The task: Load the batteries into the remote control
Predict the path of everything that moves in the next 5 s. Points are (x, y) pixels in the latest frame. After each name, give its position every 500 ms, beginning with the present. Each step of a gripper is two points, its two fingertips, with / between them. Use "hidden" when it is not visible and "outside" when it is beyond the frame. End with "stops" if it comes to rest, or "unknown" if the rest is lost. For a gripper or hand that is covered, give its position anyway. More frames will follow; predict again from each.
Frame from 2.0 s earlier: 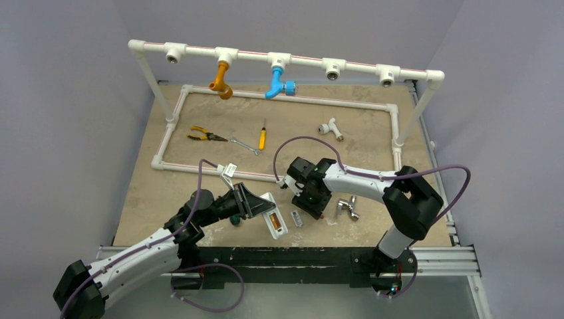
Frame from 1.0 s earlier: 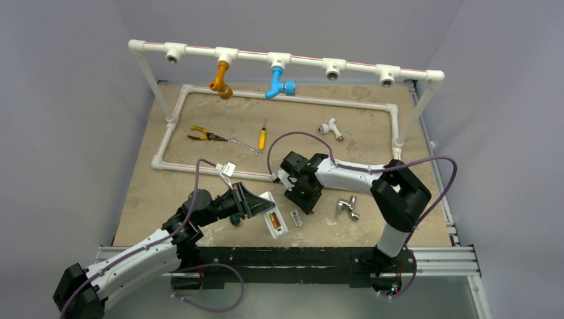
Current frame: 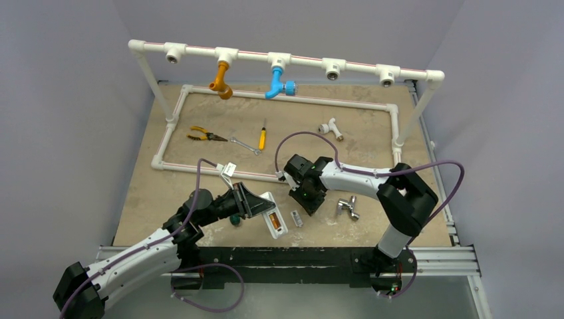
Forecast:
white remote control: (273, 216) (273, 215) (275, 218) (276, 221) (277, 223) (275, 221) (274, 219) (273, 218) (271, 217) (266, 217) (261, 216)
orange battery: hidden hidden hidden hidden (312, 193) (315, 205) (315, 211) (309, 205) (306, 203) (307, 203) hidden
orange battery: (274, 222) (274, 221) (275, 225) (277, 228) (277, 231) (275, 228) (274, 226) (274, 225) (272, 224) (268, 223) (263, 222)
robot's left gripper: (273, 204)/(274, 204) (274, 204)/(275, 204) (277, 208)/(278, 211) (284, 217)/(284, 220) (280, 212)/(281, 215) (278, 211)/(279, 213) (277, 208)/(278, 211) (276, 208)/(278, 210) (273, 206)/(274, 208) (271, 205)/(272, 207) (261, 203)/(263, 204)
robot's right gripper: (309, 214)/(311, 213) (308, 205)/(308, 205) (312, 203)/(312, 202) (308, 196)/(309, 196) (311, 197)/(311, 197) (317, 209)/(317, 209) (313, 211)/(313, 212) (308, 210)/(311, 214) (302, 182)/(310, 179) (313, 201)/(313, 191) (308, 212)/(303, 201)

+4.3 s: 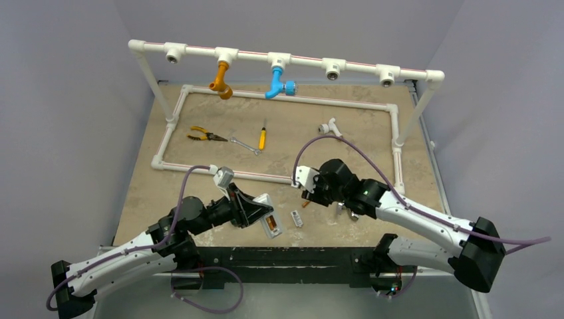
white remote control: (268, 217) (262, 216) (257, 216) (253, 216) (252, 216) (252, 216) (252, 216) (252, 216) (252, 216) (258, 213) (267, 209)
orange battery: (307, 203) hidden hidden hidden hidden hidden hidden hidden hidden (298, 182) (287, 194)
orange battery: (270, 223) (264, 222) (259, 222) (255, 221) (255, 222) (254, 222) (254, 222) (254, 222) (254, 222) (260, 218) (269, 214)
robot's left gripper: (271, 205)/(273, 207) (266, 204)/(267, 206) (256, 203)/(258, 204) (253, 204)/(255, 205) (252, 205)/(255, 206) (252, 205)/(255, 206) (253, 205)/(256, 206) (253, 205)/(256, 206) (253, 205)/(255, 206) (259, 202)/(261, 203) (267, 197)/(269, 198)
robot's right gripper: (311, 193)/(314, 184) (311, 214)/(307, 203) (307, 213)/(302, 204) (305, 207)/(301, 199) (305, 205)/(302, 200) (306, 207)/(304, 202) (306, 208)/(303, 202) (303, 205)/(303, 204) (298, 197)/(298, 197) (303, 178)/(303, 178) (281, 200)/(281, 200)

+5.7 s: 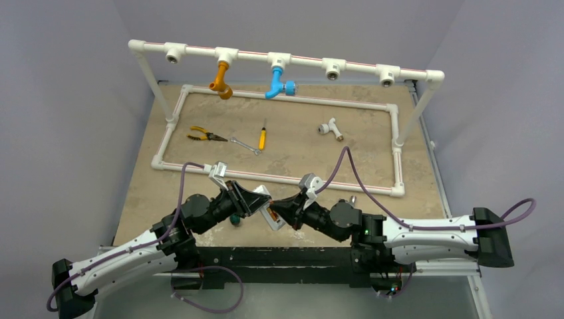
white remote control: (270, 208) (270, 208) (270, 209) (269, 210) (269, 210) (269, 210) (269, 209) (270, 209) (272, 210) (273, 213) (277, 221)
orange battery: (272, 209) (272, 209) (272, 210) (271, 212) (272, 213) (272, 213) (273, 213) (275, 213) (277, 215) (278, 218) (281, 227)
orange battery: (272, 214) (272, 214) (272, 215) (271, 216) (272, 217) (272, 216) (271, 215) (273, 216) (274, 216) (275, 220) (277, 228)
robot's left gripper: (268, 196)/(270, 196) (268, 196)/(270, 196) (269, 197)/(271, 197) (268, 198)/(270, 198) (269, 199)/(271, 199) (268, 198)/(270, 198) (269, 198)/(270, 198) (269, 198)/(271, 198) (272, 198)/(273, 198) (273, 201)/(274, 201) (279, 211)/(281, 211)
robot's right gripper: (271, 204)/(271, 204) (273, 203)/(273, 203) (272, 205)/(272, 205) (272, 210)/(272, 210) (272, 211)/(272, 211) (273, 210)/(273, 210) (273, 211)/(275, 209) (274, 211)/(280, 204) (280, 209)/(288, 199) (283, 210)/(290, 199) (293, 218)/(295, 206)

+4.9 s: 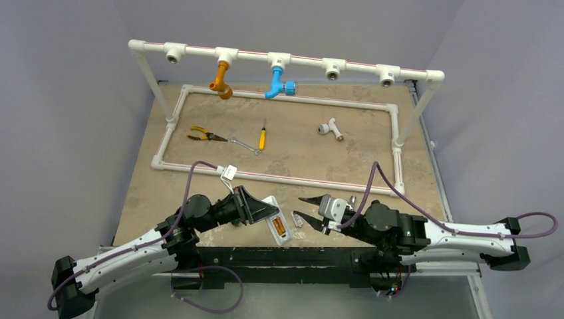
white remote control: (277, 220) (279, 225) (281, 228) stops
orange battery: (280, 226) (282, 231) (284, 234) stops
orange battery: (277, 226) (279, 232) (281, 235) stops
robot's left gripper: (277, 208)/(278, 209) (283, 215)/(284, 216) stops
robot's right gripper: (294, 210)/(297, 201) (288, 237)/(287, 229) (283, 233)/(282, 226) (283, 233)/(282, 227) (284, 234)/(283, 228) (284, 233)/(283, 229) (284, 233)/(283, 227) (284, 233)/(283, 227) (284, 232)/(283, 228) (284, 235)/(283, 231) (283, 234)/(283, 233)

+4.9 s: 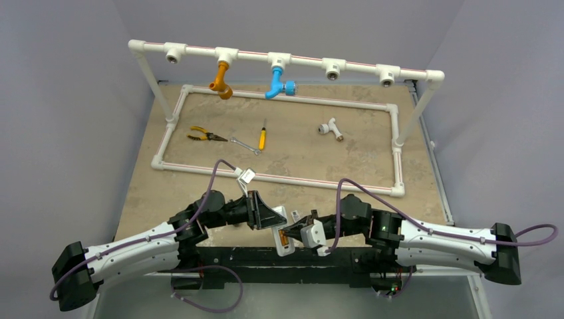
white remote control: (282, 231) (282, 228) (283, 227) (281, 225) (275, 219) (271, 219) stops
orange battery: (285, 237) (285, 233) (286, 232) (284, 230) (278, 224) (275, 223) stops
orange battery: (282, 238) (283, 234) (283, 233) (280, 231) (275, 225) (271, 224) stops
robot's left gripper: (285, 218)/(286, 219) (285, 215)/(286, 216) (285, 214)/(286, 215) (282, 213)/(283, 214) (276, 208)/(277, 208) (270, 207)/(271, 207) stops
robot's right gripper: (283, 234)/(283, 233) (284, 237)/(284, 237) (290, 233)/(289, 228) (291, 216)/(297, 207) (304, 209)/(321, 203) (297, 220)/(311, 214) (295, 221)/(303, 217) (293, 222)/(299, 220) (296, 223)/(301, 220) (294, 223)/(298, 221) (302, 224)/(305, 221)

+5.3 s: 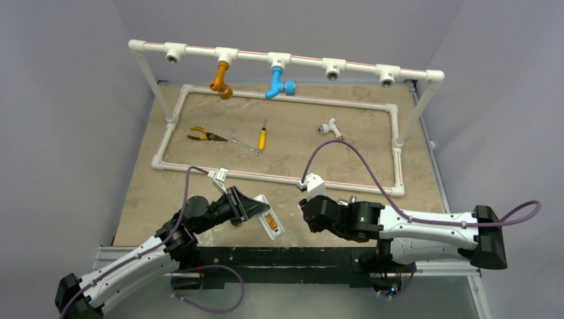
white battery cover: hidden (286, 211) (273, 216) stops
robot's right gripper: (305, 217)/(309, 214) (289, 218)/(293, 215) (277, 225)/(281, 221) stops

